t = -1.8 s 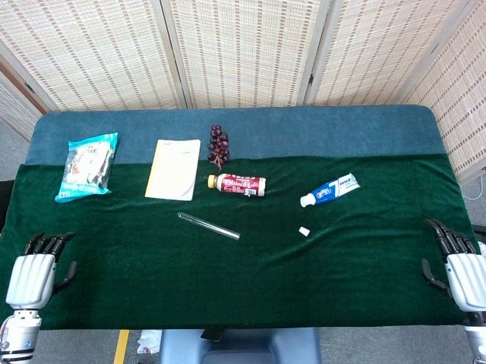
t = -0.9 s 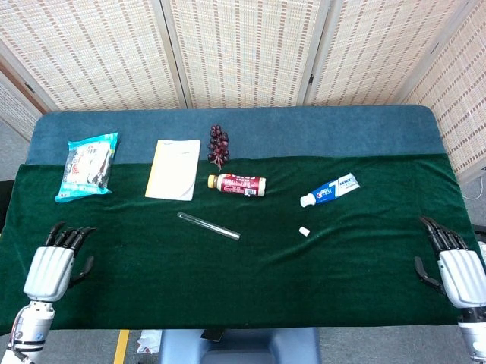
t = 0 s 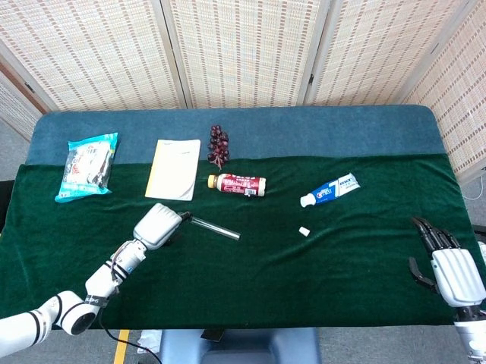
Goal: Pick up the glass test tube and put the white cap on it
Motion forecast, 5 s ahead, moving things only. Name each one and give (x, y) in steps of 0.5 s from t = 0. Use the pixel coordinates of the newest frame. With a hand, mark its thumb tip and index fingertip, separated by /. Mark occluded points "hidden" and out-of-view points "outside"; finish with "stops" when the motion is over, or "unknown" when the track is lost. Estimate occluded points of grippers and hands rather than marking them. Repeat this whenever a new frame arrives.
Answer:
glass test tube: (209, 226) (209, 226) (209, 226) (209, 227) (210, 230) (198, 226) (176, 230) (156, 235) (151, 238) (152, 241) (152, 242)
left robot hand: (179, 234)/(191, 216) (193, 235)/(207, 213) (199, 232)/(212, 214) (202, 231)/(212, 219) (201, 231)/(209, 221) (188, 229)/(196, 215) (169, 234)/(174, 221) (150, 240)/(154, 228) (146, 244)/(149, 231) stops
right robot hand: (411, 258)/(412, 218) (411, 255)/(412, 216) (414, 255)/(415, 215) (415, 255)/(417, 215) (414, 255)/(415, 216) (410, 253)/(408, 215) (383, 250)/(374, 213) (354, 246)/(340, 212) (327, 237)/(314, 208) (312, 235)/(300, 207) (303, 231)/(290, 203)

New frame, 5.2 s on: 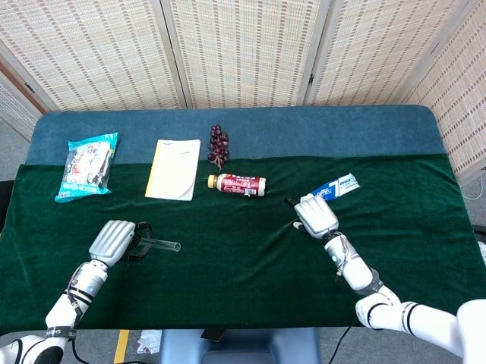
glass test tube: (152, 243) (150, 243) (148, 243) (147, 244) (146, 244) (144, 244) (142, 244) (148, 239) (167, 237) (186, 239) (190, 240)
small white cap: (298, 225) (296, 222) (297, 223) (297, 223) (297, 223) (297, 222) (298, 223) (282, 224) (241, 234) (222, 238) (220, 239)
left robot hand: (147, 247)/(150, 235) (147, 247)/(149, 235) (147, 247)/(150, 236) (146, 248)/(148, 237) (146, 249)/(148, 237) (145, 249)/(147, 237) (144, 249)/(147, 237) (151, 244)/(154, 231) (170, 242)/(172, 229) (185, 244)/(187, 231) (189, 245)/(191, 232)
right robot hand: (299, 228)/(286, 200) (296, 225)/(283, 195) (306, 231)/(295, 208) (303, 229)/(294, 211) (301, 228)/(293, 212) (299, 227)/(292, 215) (299, 227)/(293, 217) (285, 229)/(279, 217) (244, 239)/(236, 226) (227, 242)/(217, 230) (224, 243)/(214, 230)

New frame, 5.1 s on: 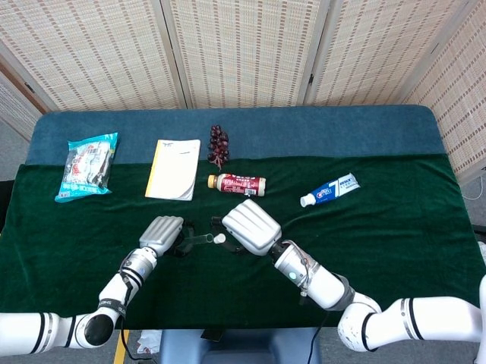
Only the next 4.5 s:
glass test tube: (191, 240) (192, 241) (193, 242) (192, 241) (190, 241) (185, 238) (182, 235) (181, 234) (184, 231) (184, 231)
small white cap: (219, 239) (215, 239) (212, 238) (210, 238) (210, 237) (205, 235) (204, 236) (207, 240) (215, 238) (215, 238)
left robot hand: (190, 246)/(192, 233) (191, 246)/(193, 233) (192, 247)/(195, 234) (192, 247)/(194, 234) (191, 246)/(193, 233) (185, 243)/(187, 230) (179, 240)/(183, 227) (174, 238)/(181, 226) (177, 234)/(185, 215) (149, 226)/(155, 199)
right robot hand: (223, 243)/(214, 231) (219, 244)/(210, 231) (216, 243)/(207, 230) (214, 243)/(205, 230) (213, 243)/(205, 229) (218, 237)/(198, 211) (242, 227)/(218, 190) (276, 215)/(260, 175) (284, 212)/(270, 174) (323, 215)/(312, 176)

